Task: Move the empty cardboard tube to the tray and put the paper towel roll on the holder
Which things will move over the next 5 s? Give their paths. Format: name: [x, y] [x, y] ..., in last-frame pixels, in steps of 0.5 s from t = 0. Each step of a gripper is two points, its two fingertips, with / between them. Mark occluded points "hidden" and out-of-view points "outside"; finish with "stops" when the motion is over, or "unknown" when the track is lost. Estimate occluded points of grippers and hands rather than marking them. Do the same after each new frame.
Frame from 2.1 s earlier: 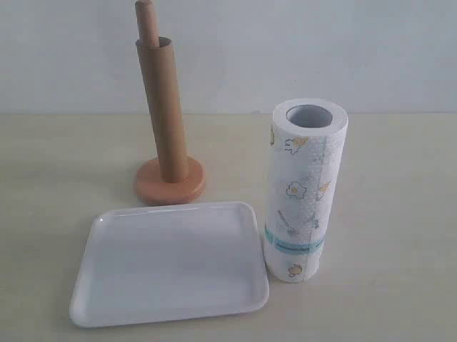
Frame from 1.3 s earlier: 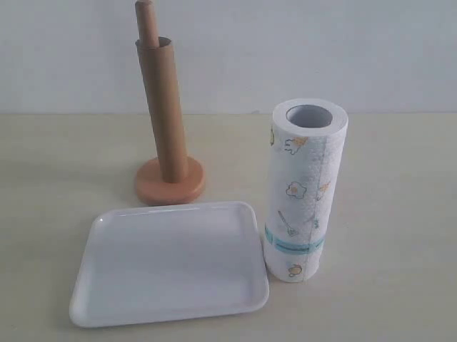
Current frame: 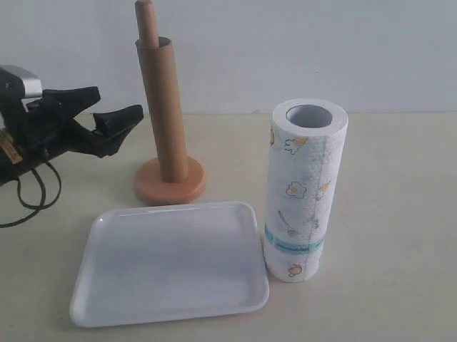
brown cardboard tube: [164, 111] [164, 111] [158, 104] hidden hidden hidden [82, 99] [72, 90] [28, 135] [64, 171] [100, 206]
robot's left gripper: [102, 92]/[142, 111] [149, 86]/[186, 108] [155, 89]/[177, 99] outside outside outside [90, 63]/[110, 79] [44, 16]/[74, 25] [19, 112]/[60, 134] [102, 187]/[121, 229] [131, 205]/[134, 248]

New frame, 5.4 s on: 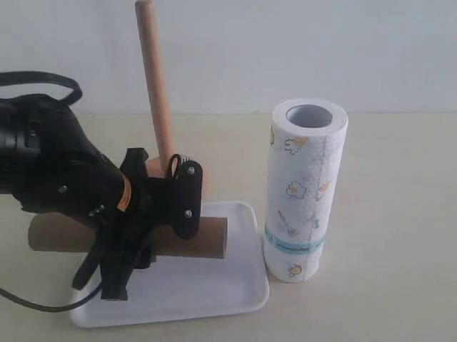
brown cardboard tube: [129, 234] [161, 234] [164, 243] [167, 242] [171, 241] [171, 241] [173, 237] stops
robot's left gripper: [154, 216]/[148, 258] [181, 215]/[181, 254] [185, 225]/[184, 263] [185, 226]/[184, 264] [184, 222]/[182, 269] [179, 221]/[176, 268] [167, 172]/[175, 195] [66, 117]/[69, 118] outside outside outside

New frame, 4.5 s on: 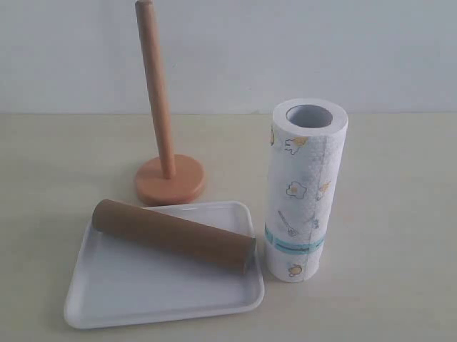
robot's right gripper: outside outside outside outside outside outside outside outside [396, 177]/[396, 177] [361, 170]/[400, 164] [340, 225]/[387, 205]

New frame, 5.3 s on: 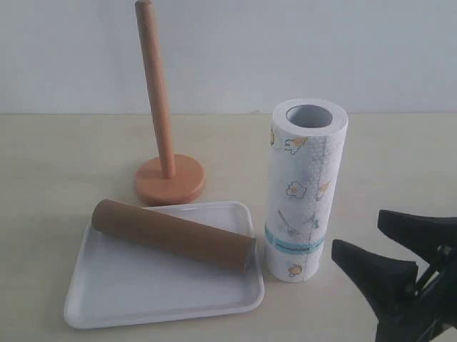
patterned paper towel roll: [302, 190] [302, 190] [307, 176] [319, 140] [331, 104] [338, 82] hidden hidden hidden hidden hidden
robot's right gripper: [335, 248]/[379, 219] [324, 223]/[386, 188] [279, 199]/[336, 175] [262, 192]/[310, 175] [270, 171]/[320, 153] outside outside stops

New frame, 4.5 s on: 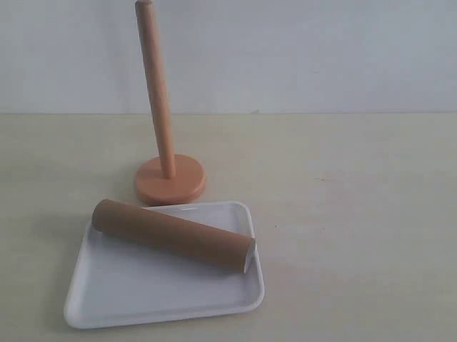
patterned paper towel roll: hidden hidden [141, 3] [148, 14] [146, 25] [151, 59] [156, 93] [157, 114] stops
robot's right gripper: outside outside outside outside outside [122, 65]/[170, 56] [128, 96]/[176, 86] [114, 20]/[183, 9] outside outside outside

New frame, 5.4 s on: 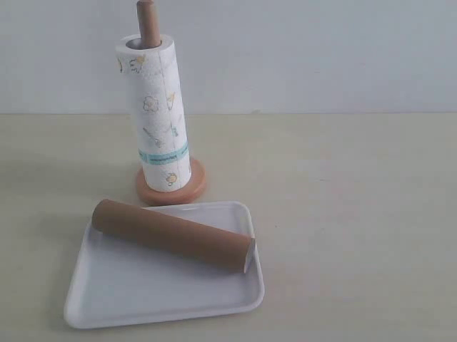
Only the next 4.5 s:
robot's right gripper: outside [409, 289]/outside [386, 285]/[449, 249] [420, 252]/[421, 252] [420, 252]/[421, 252] [429, 245]/[430, 245] outside outside outside outside

